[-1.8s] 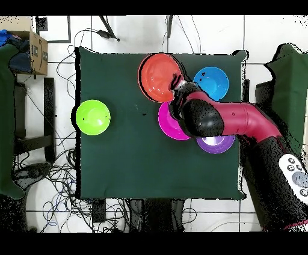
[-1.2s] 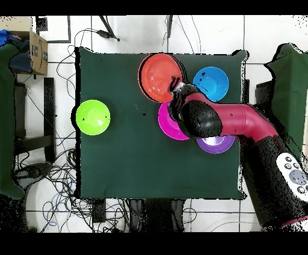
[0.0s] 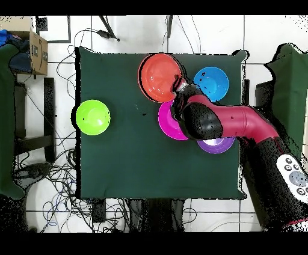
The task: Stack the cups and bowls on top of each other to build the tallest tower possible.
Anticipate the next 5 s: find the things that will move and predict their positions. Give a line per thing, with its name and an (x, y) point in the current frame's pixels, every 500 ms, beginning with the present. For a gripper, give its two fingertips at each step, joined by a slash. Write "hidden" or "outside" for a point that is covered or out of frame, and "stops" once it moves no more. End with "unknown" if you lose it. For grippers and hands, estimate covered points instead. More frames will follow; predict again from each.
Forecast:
gripper: (179, 74)/(187, 80) (177, 78)/(185, 83) (173, 80)/(181, 85) (173, 81)/(181, 86) (174, 81)/(182, 86) (175, 81)/(183, 86) (177, 78)/(185, 83) (180, 74)/(188, 79) (181, 74)/(189, 80) (183, 78)/(191, 85) (186, 75)/(195, 82)

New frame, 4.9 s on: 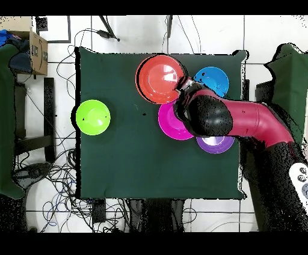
gripper: (185, 76)/(193, 83) (202, 75)/(209, 83) (214, 79)/(221, 86) (210, 85)/(217, 92) (206, 88)/(213, 94) (201, 89)/(208, 94) (195, 92)/(203, 96) (195, 100)/(203, 104) (195, 105)/(202, 109) (193, 110)/(201, 114) (193, 112)/(200, 116)

